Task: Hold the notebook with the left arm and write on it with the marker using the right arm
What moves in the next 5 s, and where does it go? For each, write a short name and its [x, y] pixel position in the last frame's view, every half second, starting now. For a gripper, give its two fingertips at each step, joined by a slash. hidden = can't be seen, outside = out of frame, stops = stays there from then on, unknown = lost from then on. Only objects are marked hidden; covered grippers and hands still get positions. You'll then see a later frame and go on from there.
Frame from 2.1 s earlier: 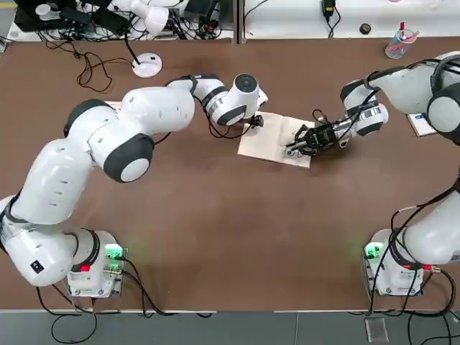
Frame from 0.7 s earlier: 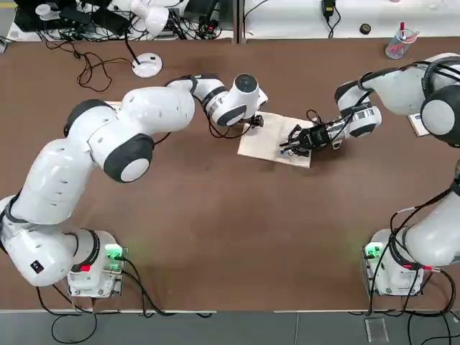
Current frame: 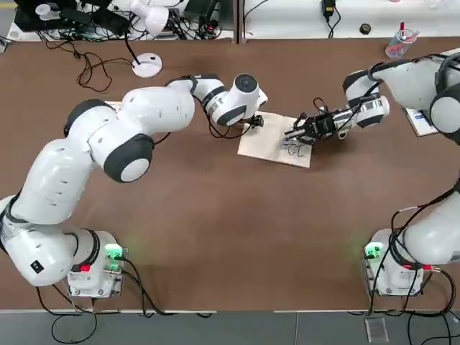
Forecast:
white marker with blue end: [289, 136] [308, 121] [330, 115] [364, 107] [379, 103] [387, 101] [388, 103] [382, 110] [380, 114] stops
left gripper: [252, 127]/[255, 125] [252, 127]/[255, 125] [252, 127]/[255, 125] [252, 127]/[255, 125] [252, 126]/[255, 124] [251, 119]/[254, 117] [243, 97]/[246, 95] [223, 71]/[225, 67] [190, 52]/[193, 49] [157, 41]/[161, 38] [129, 37]/[135, 31]
right gripper: [286, 137]/[285, 133] [307, 123]/[303, 119] [331, 114]/[325, 111] [364, 104]/[358, 102] [380, 99]/[373, 98] [389, 97]/[382, 97] [390, 99]/[383, 99] [385, 108]/[378, 108] [383, 112]/[376, 111] [384, 112]/[374, 111] [386, 110]/[371, 108]

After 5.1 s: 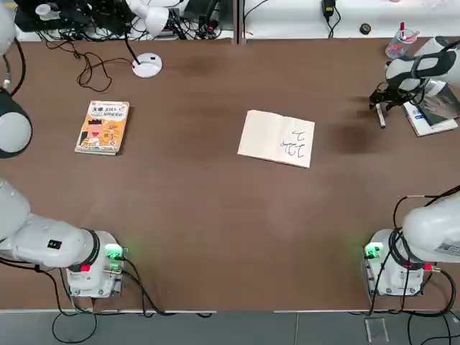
left gripper: [124, 36]/[130, 30] [117, 37]/[129, 30] [111, 37]/[128, 30] [102, 39]/[122, 30] [85, 44]/[108, 37] [64, 48]/[92, 51] [52, 43]/[83, 47] [45, 43]/[75, 47] stops
right gripper: [387, 110]/[371, 108] [385, 101]/[367, 98] [383, 89]/[361, 87] [385, 70]/[359, 71] [402, 44]/[373, 49] [437, 18]/[402, 23] [451, 9]/[412, 12] [441, 9]/[403, 11] stops

